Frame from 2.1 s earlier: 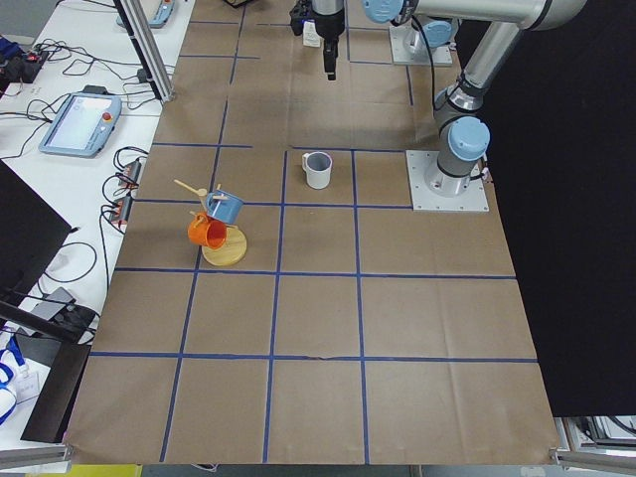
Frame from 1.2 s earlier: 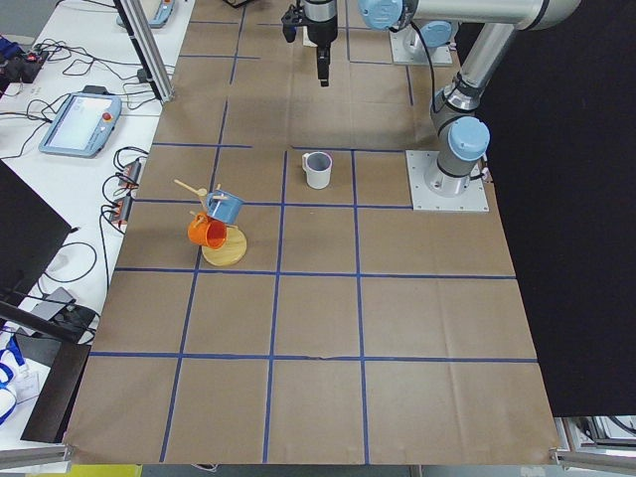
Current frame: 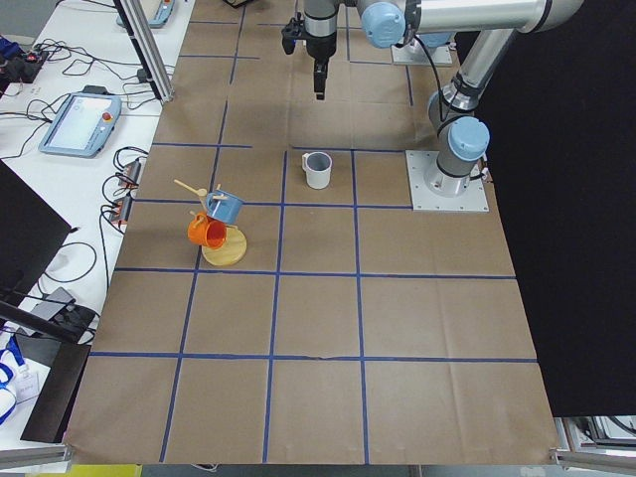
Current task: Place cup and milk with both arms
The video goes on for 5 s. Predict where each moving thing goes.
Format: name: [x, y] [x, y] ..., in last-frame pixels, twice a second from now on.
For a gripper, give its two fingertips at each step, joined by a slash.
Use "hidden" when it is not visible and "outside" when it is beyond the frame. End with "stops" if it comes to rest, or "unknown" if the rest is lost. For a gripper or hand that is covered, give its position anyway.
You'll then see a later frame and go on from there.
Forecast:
white mug: [317, 170] [317, 170] [317, 170] [317, 170] [316, 169] [312, 167] [282, 139] [255, 114] [241, 102] stops
robot's left gripper: [321, 101]/[324, 80] [321, 154]/[324, 132] [317, 176]/[320, 154] [317, 182]/[321, 160] [318, 185]/[319, 168] [312, 173]/[312, 172] [285, 145]/[285, 144] [256, 118]/[256, 117] [240, 103]/[240, 103] [246, 100]/[246, 99] [250, 100]/[249, 99]

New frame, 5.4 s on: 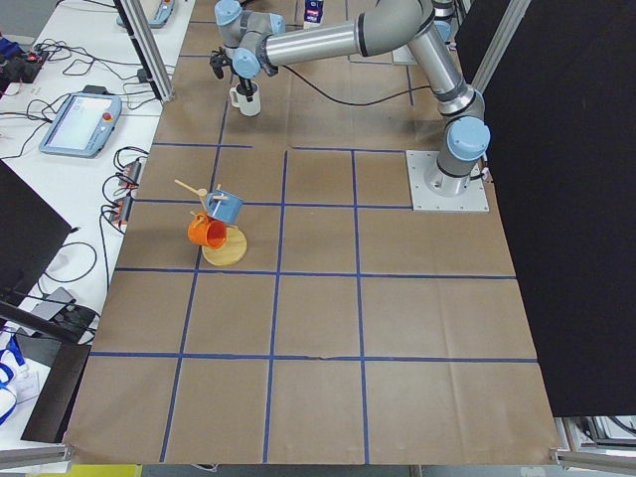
blue and white milk carton: [312, 22] [312, 22] [312, 22] [312, 22] [312, 22] [312, 22] [309, 18] [304, 10] [288, 7] [267, 21] [250, 47]
robot's left gripper: [250, 101]/[248, 96] [256, 86]/[253, 70] [299, 57]/[300, 37] [345, 74]/[344, 53] [348, 83]/[347, 62] [333, 88]/[332, 67] stops
robot's right gripper: outside outside outside outside outside [309, 5]/outside [309, 4]/outside outside outside [256, 1]/outside [238, 40]/[237, 30]

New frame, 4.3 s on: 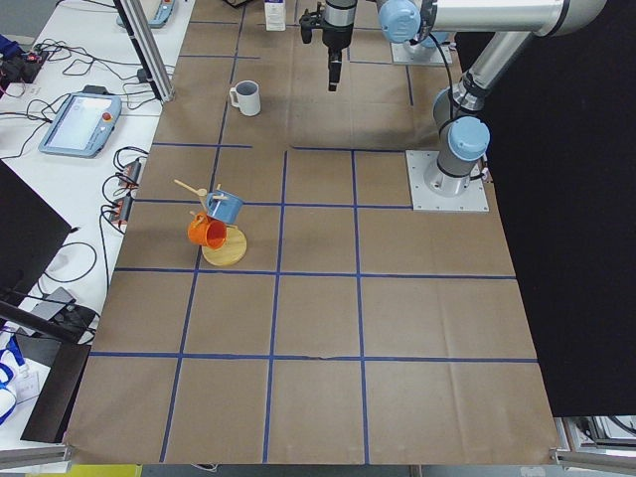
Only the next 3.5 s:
blue and white milk carton: [275, 9] [258, 35] [243, 59] [244, 63] [245, 66] stops
robot's right gripper: outside [243, 23]/[242, 13] [238, 49]/[237, 40] [240, 57]/[240, 47] [243, 50]/[242, 34] [267, 16]/[263, 1] outside outside

